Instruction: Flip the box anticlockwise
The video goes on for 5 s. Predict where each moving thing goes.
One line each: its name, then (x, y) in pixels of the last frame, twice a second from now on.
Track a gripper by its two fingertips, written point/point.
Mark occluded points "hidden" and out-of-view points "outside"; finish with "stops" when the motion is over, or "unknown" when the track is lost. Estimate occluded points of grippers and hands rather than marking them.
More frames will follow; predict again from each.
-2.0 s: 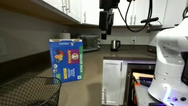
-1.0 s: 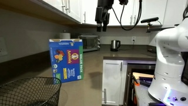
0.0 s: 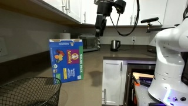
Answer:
gripper: (101, 36)/(97, 37) (97, 43)/(96, 46) (91, 44)/(92, 47) (89, 52)/(91, 54) (87, 53)/(90, 55) (84, 55)/(87, 58) (82, 52)/(84, 57) (82, 54)/(83, 58) (80, 54)/(81, 59) (78, 56)/(79, 60) (77, 57)/(78, 59)

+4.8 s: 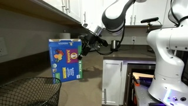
blue Annie's cardboard box: (66, 60) (67, 59) (68, 57) (70, 55) (74, 54) (78, 54) (81, 54) (85, 54) (86, 58) (87, 62) (86, 62)
gripper: (77, 57)/(79, 60) (78, 57)/(78, 59) (78, 55)/(79, 57) (81, 53)/(83, 55) (85, 51)/(87, 53) (87, 50)/(89, 52) (90, 49)/(92, 51) (92, 49)/(94, 50) (93, 50)/(95, 52) (90, 53)/(95, 55) (83, 49)/(93, 53)

